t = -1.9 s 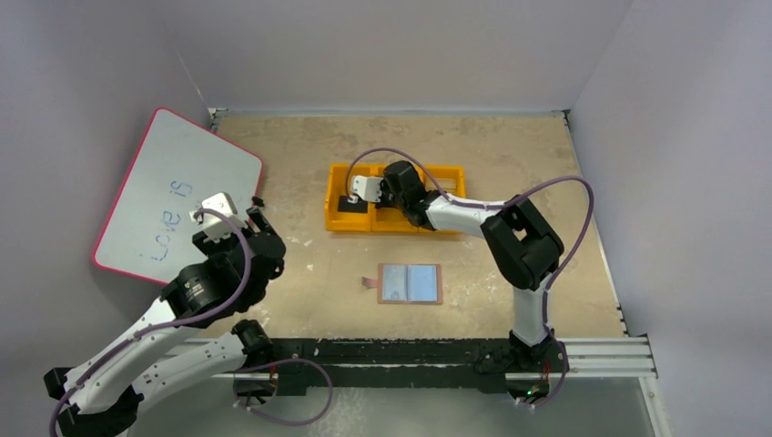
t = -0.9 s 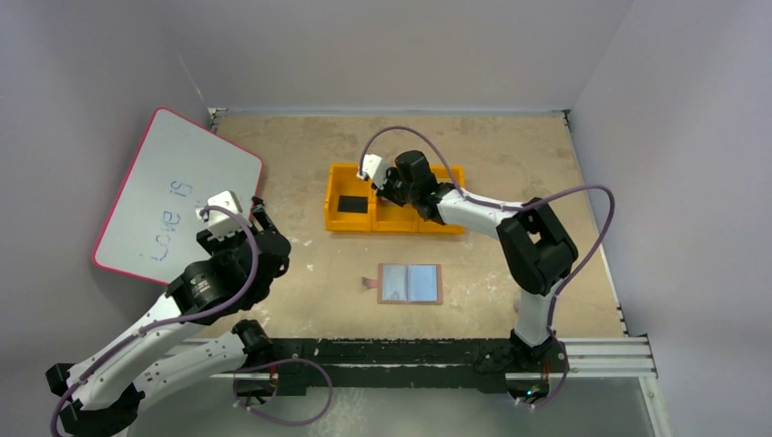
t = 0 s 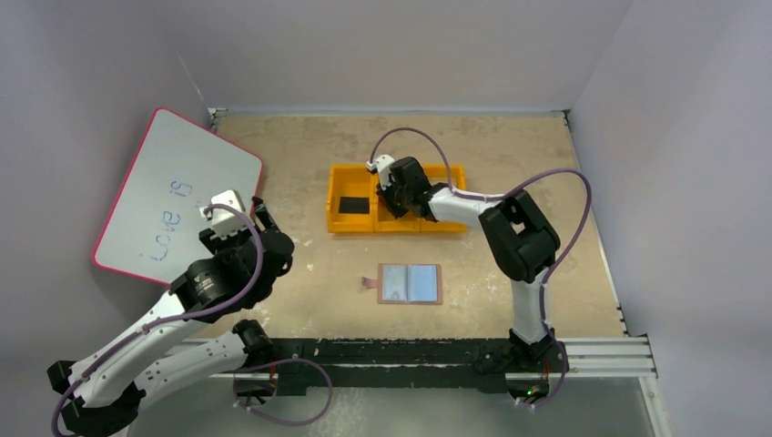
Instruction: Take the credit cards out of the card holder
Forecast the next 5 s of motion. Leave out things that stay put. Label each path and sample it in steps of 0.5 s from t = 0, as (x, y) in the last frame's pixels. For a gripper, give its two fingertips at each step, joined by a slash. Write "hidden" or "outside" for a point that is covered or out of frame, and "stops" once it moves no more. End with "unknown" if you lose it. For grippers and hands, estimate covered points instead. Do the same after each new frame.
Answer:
robot's left gripper: (238, 233)/(267, 220) (239, 233)/(268, 220) (239, 233)/(268, 220) (239, 233)/(267, 220) (239, 233)/(268, 220) (249, 234)/(280, 222) stops
robot's right gripper: (386, 202)/(386, 202) (388, 184)/(389, 184) (389, 189)/(390, 188) (387, 191)/(388, 190) (385, 190)/(390, 187) (382, 201)/(403, 195) (364, 294)/(393, 289) (373, 293)/(397, 292) (378, 286)/(398, 284) stops

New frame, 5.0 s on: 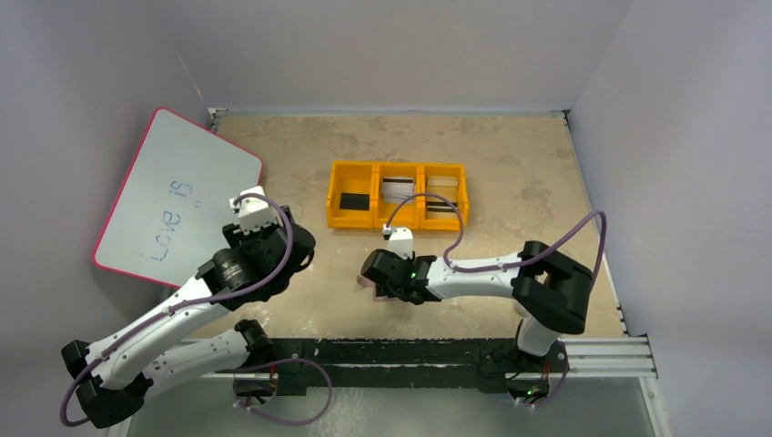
robot's left gripper: (255, 237)/(284, 225) (255, 237)/(284, 225) (255, 237)/(285, 226) (258, 237)/(287, 226) (291, 236)/(320, 228) (365, 262)/(381, 260) (375, 277)/(386, 277) (378, 281)/(383, 280) stops
robot's right gripper: (379, 283)/(396, 282) (385, 281)/(398, 281) (400, 277)/(418, 279) (425, 273)/(444, 280) (414, 257)/(430, 263) (393, 274)/(402, 276) (395, 278)/(401, 280) (394, 279)/(399, 281) (397, 280)/(400, 281) stops

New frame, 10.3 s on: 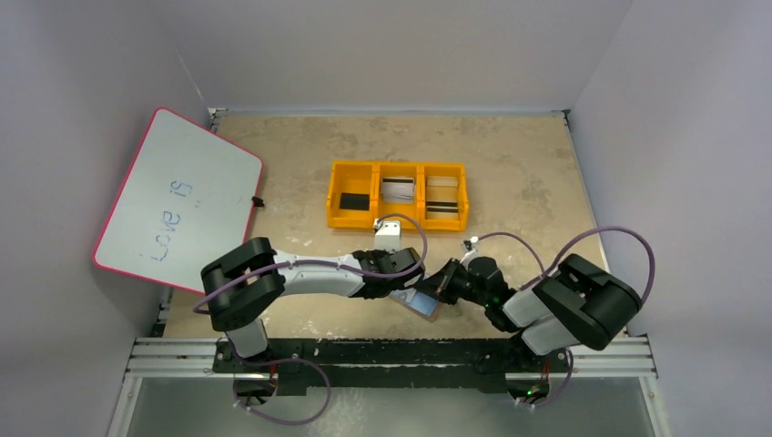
brown card holder with blue sleeves: (413, 287) (414, 285) (410, 278) stops
silver credit card: (403, 281) (404, 280) hidden hidden hidden hidden hidden hidden (423, 276) stops
robot's left gripper: (388, 276)/(388, 276) (383, 277)/(388, 277) (367, 280)/(379, 280) (378, 267)/(397, 268) (373, 267)/(390, 266) (375, 267)/(390, 266) (376, 267)/(390, 266) (376, 267)/(390, 266) (375, 267)/(389, 266) (372, 274)/(389, 275) (381, 269)/(398, 271)
robot's right gripper: (415, 286)/(415, 286) (416, 282)/(416, 282) (408, 269)/(408, 269) (408, 269)/(408, 269) (412, 272)/(412, 272) (415, 273)/(416, 274) (416, 276)/(416, 276) (419, 278)/(419, 278) stops

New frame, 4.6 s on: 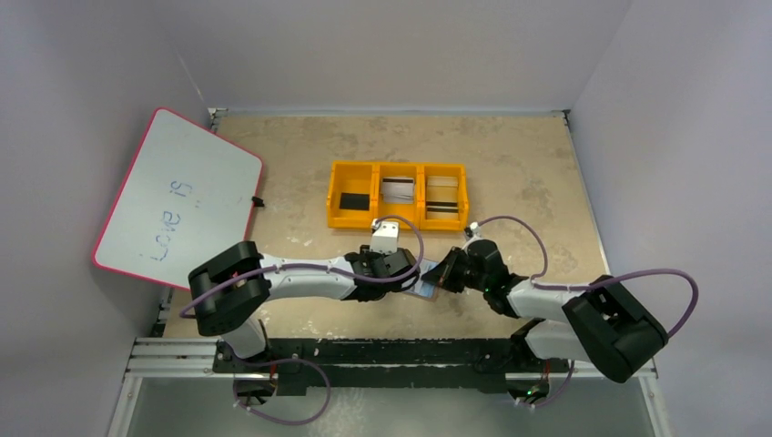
silver credit card: (423, 275) (423, 275) hidden hidden hidden (423, 275) (429, 272) (431, 272) (433, 253) (444, 214) (419, 199)
robot's left gripper: (376, 274)/(392, 275) (388, 266)/(404, 267) (400, 276)/(411, 278) (402, 276)/(406, 277) (403, 276)/(406, 276) (393, 275)/(398, 275) (383, 267)/(394, 267) (380, 267)/(393, 267) (387, 271)/(389, 271) (360, 258)/(377, 256) (307, 248)/(336, 239)
robot's right gripper: (423, 275)/(423, 275) (423, 275)/(423, 275) (423, 275)/(423, 275) (422, 275)/(423, 275) (418, 271)/(419, 272) (421, 270)/(421, 270) (433, 267)/(433, 267) (434, 267)/(434, 267) (434, 253)/(434, 253) (450, 209)/(450, 209) (432, 185)/(432, 185)

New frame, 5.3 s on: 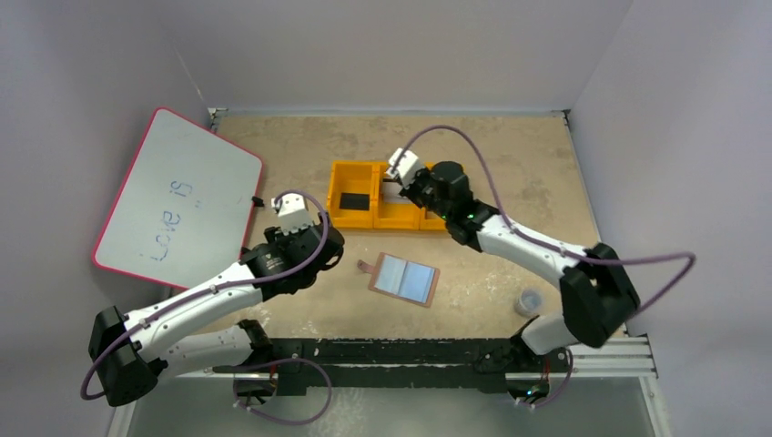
brown card holder with blue sleeves: (404, 280) (404, 280) (404, 280) (404, 280) (404, 280) (402, 280) (398, 279) (397, 282) (395, 284) (389, 289) (387, 291)
robot's left gripper: (296, 247)/(327, 236) (289, 249)/(320, 238) (283, 251)/(315, 239) (284, 254)/(315, 243) (294, 258)/(325, 248) (304, 257)/(332, 248) (301, 257)/(328, 246) (302, 258)/(329, 247) (309, 259)/(336, 249) (309, 259)/(335, 249) (294, 256)/(322, 246)
robot's right gripper: (403, 175)/(403, 175) (397, 179)/(397, 179) (395, 181)/(395, 180) (393, 180)/(395, 169) (390, 184)/(404, 169) (377, 271)/(393, 268) (359, 278)/(369, 275) (369, 276)/(383, 271) (390, 277)/(403, 273) (370, 294)/(381, 290) (392, 250)/(416, 249)

